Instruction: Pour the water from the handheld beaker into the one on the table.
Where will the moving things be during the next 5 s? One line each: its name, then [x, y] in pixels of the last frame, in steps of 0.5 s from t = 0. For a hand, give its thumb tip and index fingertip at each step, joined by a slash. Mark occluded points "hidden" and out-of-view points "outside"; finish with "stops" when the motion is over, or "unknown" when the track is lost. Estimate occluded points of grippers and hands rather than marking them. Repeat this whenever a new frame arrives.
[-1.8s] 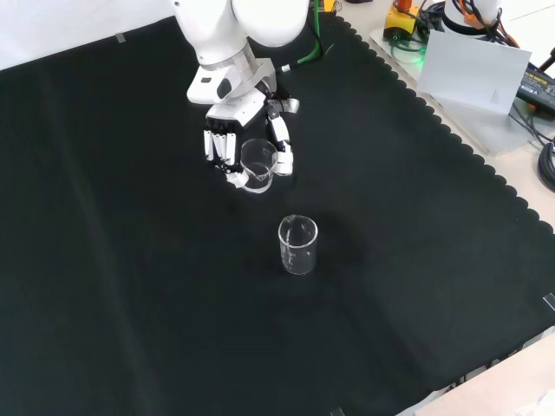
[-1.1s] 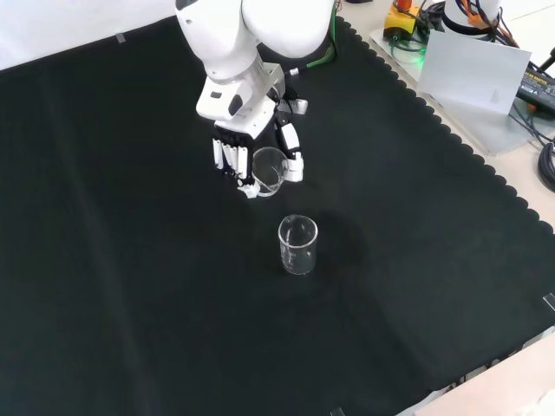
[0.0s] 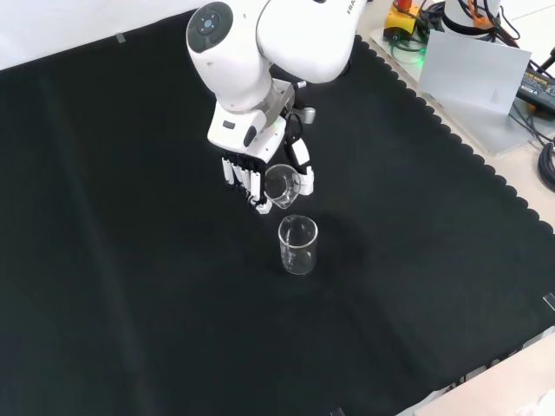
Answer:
clear glass beaker: [281, 185] [284, 187] [286, 189] [287, 191] [290, 192] [292, 192] [295, 193] [298, 195] [301, 196] stops
white five-fingered robot hand: [304, 190]/[267, 208] [308, 190]/[270, 209] [309, 192]/[272, 211] [310, 193]/[273, 213] [312, 193]/[275, 214] [314, 192]/[277, 214] [316, 192]/[279, 215] [319, 193]/[282, 216] [322, 195]/[284, 219] stops

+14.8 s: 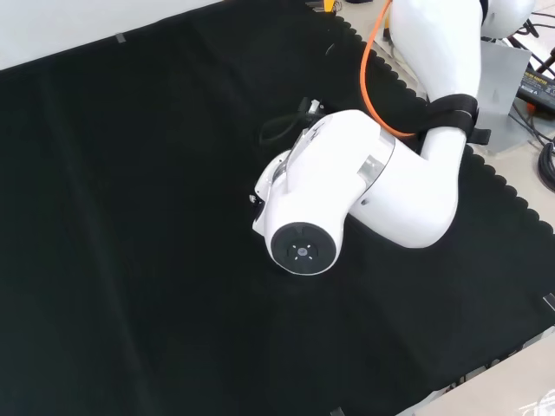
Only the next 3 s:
clear glass beaker: hidden hidden hidden hidden [310, 184] [304, 180] [293, 179]
white five-fingered robot hand: [323, 192]/[292, 218] [324, 191]/[294, 217] [325, 190]/[295, 216] [326, 185]/[293, 212] [329, 180]/[292, 207] [325, 179]/[288, 204] [314, 180]/[277, 205]

